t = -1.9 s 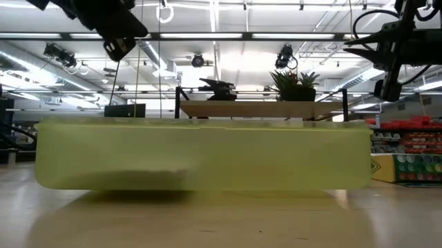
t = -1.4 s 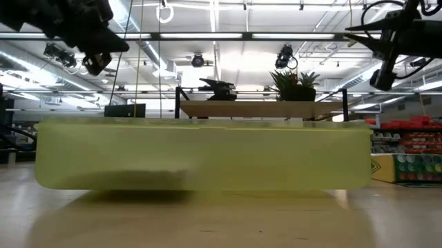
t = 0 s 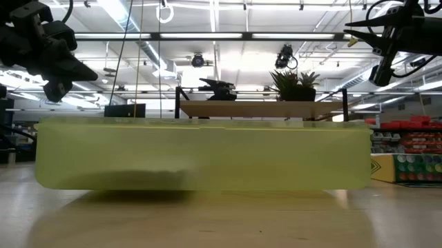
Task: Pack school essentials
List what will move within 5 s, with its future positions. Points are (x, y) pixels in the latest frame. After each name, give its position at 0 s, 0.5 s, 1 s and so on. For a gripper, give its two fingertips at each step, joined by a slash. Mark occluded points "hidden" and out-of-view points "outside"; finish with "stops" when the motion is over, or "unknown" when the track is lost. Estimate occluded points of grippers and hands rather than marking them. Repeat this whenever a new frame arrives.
robot's left gripper: (97, 79)/(97, 78) (101, 80)/(101, 80) (110, 65)/(110, 65) (108, 66)/(108, 66) (100, 84)/(100, 83) (93, 97)/(93, 94) stops
robot's right gripper: (344, 26)/(343, 30) (345, 23)/(344, 27) (346, 18)/(345, 22) (345, 24)/(343, 28) (373, 85)/(373, 87) (382, 100)/(376, 106) (366, 76)/(349, 89) (367, 64)/(343, 77) (414, 69)/(373, 89) outside/(386, 85) outside/(373, 75)

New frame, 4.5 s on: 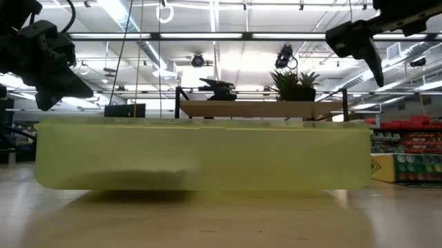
robot's right gripper: outside/(386, 85) outside/(373, 75) outside/(374, 74) outside/(384, 91) outside/(384, 90) outside/(379, 81) (439, 87)/(347, 96) (398, 86)/(324, 84) (418, 108)/(338, 102) (432, 144)/(354, 135) (427, 153)/(353, 140)

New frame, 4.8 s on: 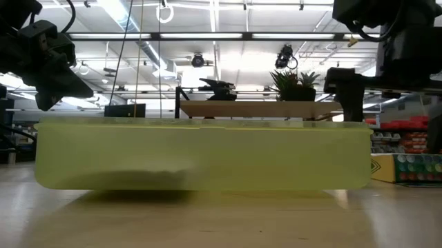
Crayola crayon box: (409, 169) (409, 169) (406, 169) (404, 169) (399, 169) (387, 168) (351, 164) (352, 164) (352, 163) (352, 159) (352, 154)
robot's right gripper: (435, 154)/(359, 143) (439, 153)/(361, 141) (437, 151)/(358, 140) (423, 147)/(346, 143) outside/(372, 144) (411, 163)/(335, 152) (343, 141)/(301, 144) (346, 142)/(303, 148) (346, 147)/(301, 149) (351, 152)/(303, 151) (363, 159)/(312, 158)

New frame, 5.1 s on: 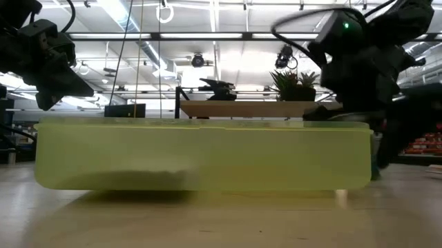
Crayola crayon box: (352, 154) (351, 148) (351, 147) (350, 147) (344, 146) (345, 146) (330, 115) (310, 76) (298, 52) (297, 50) (286, 55)
robot's right gripper: (372, 164)/(318, 162) (380, 173)/(324, 166) (378, 172)/(323, 166) (373, 171)/(328, 165) (359, 162)/(332, 161) (352, 161)/(339, 161) (347, 140)/(336, 142) (311, 79)/(302, 85) (301, 64)/(293, 72) (302, 60)/(293, 69) (274, 44)/(265, 57)

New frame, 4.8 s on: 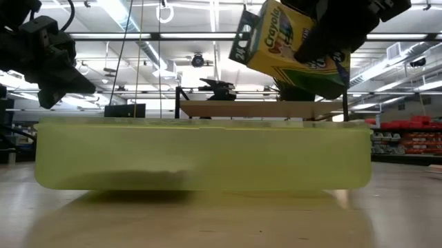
Crayola crayon box: (296, 49) (271, 63) (247, 78) (268, 104) (277, 114) (279, 135) (278, 145) (278, 146) (277, 149) (276, 152) (275, 156)
translucent yellow-green pencil case: (203, 155) (203, 155) (203, 155) (203, 153) (203, 156) (203, 164) stops
robot's right gripper: (298, 60)/(289, 71) (241, 48)/(233, 63) (255, 87)/(247, 103) (279, 121)/(268, 135) (287, 128)/(276, 142) (290, 119)/(273, 142) (293, 117)/(270, 148) (305, 113)/(278, 150) (298, 114)/(272, 152) (295, 112)/(266, 156) (279, 101)/(250, 136)

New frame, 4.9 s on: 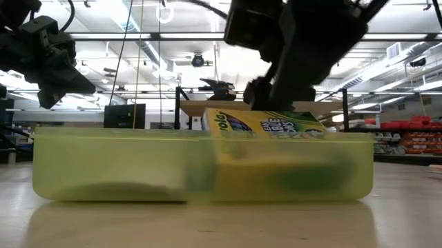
Crayola crayon box: (275, 154) (276, 165) (276, 174) stops
orange pencil with pink eraser: (438, 168) (438, 168) (438, 168) (438, 168) (438, 168) (438, 168) (438, 168) (438, 168) (436, 157) (426, 137) (404, 114)
robot's right gripper: (281, 101)/(252, 139) (272, 105)/(252, 129) (262, 73)/(253, 97) (310, 61)/(297, 81) outside/(387, 103) outside/(425, 146) outside outside outside outside outside

